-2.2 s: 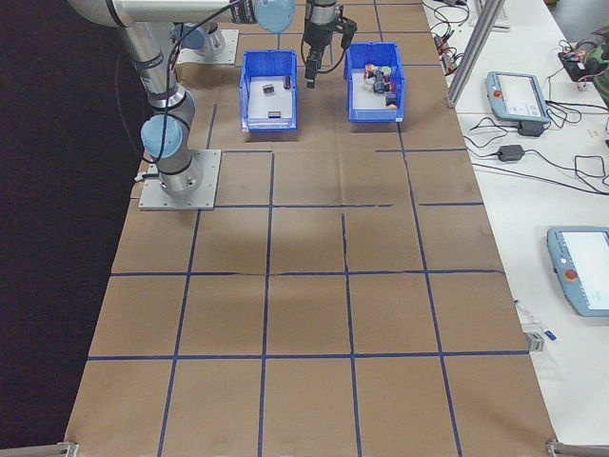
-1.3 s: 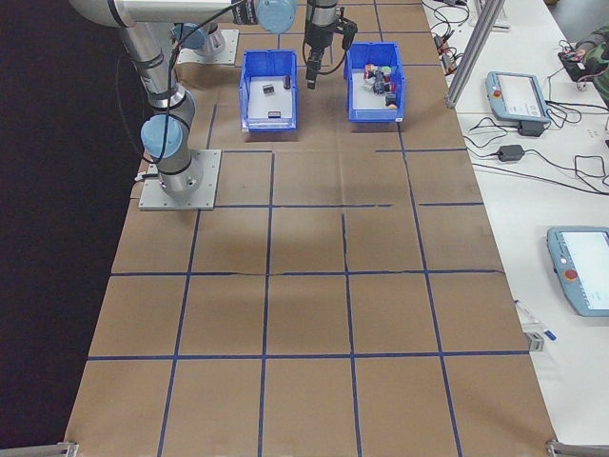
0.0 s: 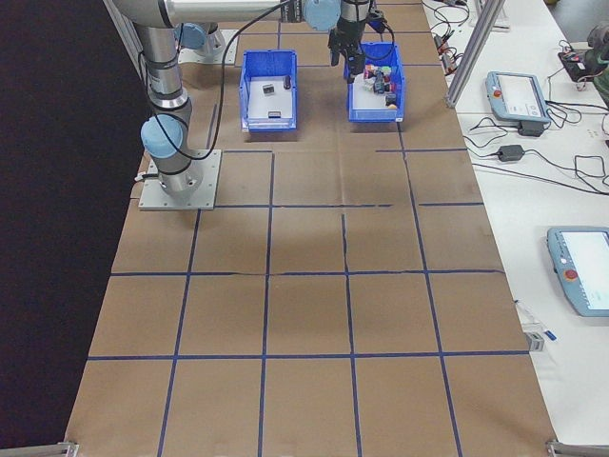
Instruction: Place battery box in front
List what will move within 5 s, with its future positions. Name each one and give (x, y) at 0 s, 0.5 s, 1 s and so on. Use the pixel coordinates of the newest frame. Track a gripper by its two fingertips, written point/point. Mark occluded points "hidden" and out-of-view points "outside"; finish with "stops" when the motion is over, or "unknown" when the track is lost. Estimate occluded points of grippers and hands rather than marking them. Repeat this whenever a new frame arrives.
blue bin with dark batteries: (269, 90) (269, 90) (269, 90) (269, 90) (269, 90) (269, 90) (270, 91) (270, 91) (278, 81) (290, 68) (322, 58)
blue bin with colorful buttons: (375, 82) (375, 82) (375, 82) (375, 82) (375, 82) (375, 82) (377, 80) (380, 76) (388, 90) (396, 109) (377, 127)
right gripper: (353, 78)/(335, 66) (358, 65)/(335, 58) (362, 52)/(336, 51) (363, 54)/(336, 54) (363, 62)/(337, 62) (361, 68)/(337, 68) (360, 68)/(343, 68) (358, 61)/(352, 61) (363, 73)/(360, 73) (369, 91)/(365, 91) (350, 107)/(345, 107)
left gripper: outside outside (274, 30)/(249, 24) (266, 44)/(241, 41) (254, 65)/(230, 67) (254, 73)/(231, 76) (252, 78)/(235, 80) (248, 80)/(242, 81) (255, 70)/(251, 70) (266, 57)/(262, 57) (299, 47)/(295, 47)

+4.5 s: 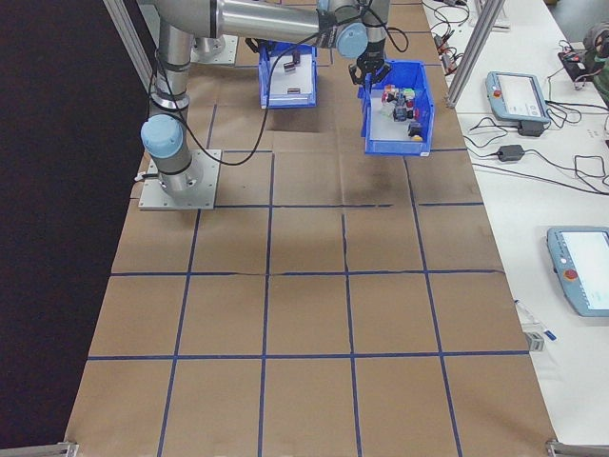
blue bin with dark batteries: (288, 69) (320, 59) (353, 50) (370, 56) (380, 70) (389, 83) (387, 86) stops
blue bin with colorful buttons: (397, 108) (378, 126) (360, 144) (344, 150) (329, 152) (314, 153) (308, 150) (302, 146) (299, 132) (298, 114) (296, 102)
right gripper: (370, 89)/(366, 89) (351, 106)/(347, 106) (331, 123)/(327, 123) (314, 130)/(310, 130) (299, 132)/(295, 132) (284, 134)/(280, 134) (279, 130)/(274, 130) (273, 126)/(269, 126) (271, 114)/(267, 114) (270, 99)/(266, 99) (269, 87)/(265, 87)
left gripper: (264, 57)/(260, 57) (297, 48)/(293, 48) (330, 39)/(326, 39) (346, 46)/(343, 46) (356, 60)/(352, 60) (365, 72)/(360, 72) (369, 67)/(355, 67) (373, 62)/(349, 63) outside outside outside

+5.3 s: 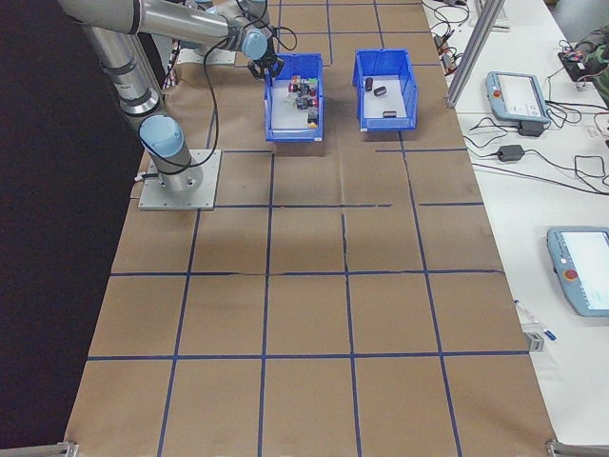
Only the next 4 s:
right gripper: (269, 82)/(265, 82) (280, 80)/(268, 80) (290, 79)/(270, 79) (300, 78)/(275, 77) (309, 83)/(293, 80) (318, 88)/(312, 83) (326, 91)/(326, 85) (329, 90)/(329, 84) (331, 90)/(331, 83)

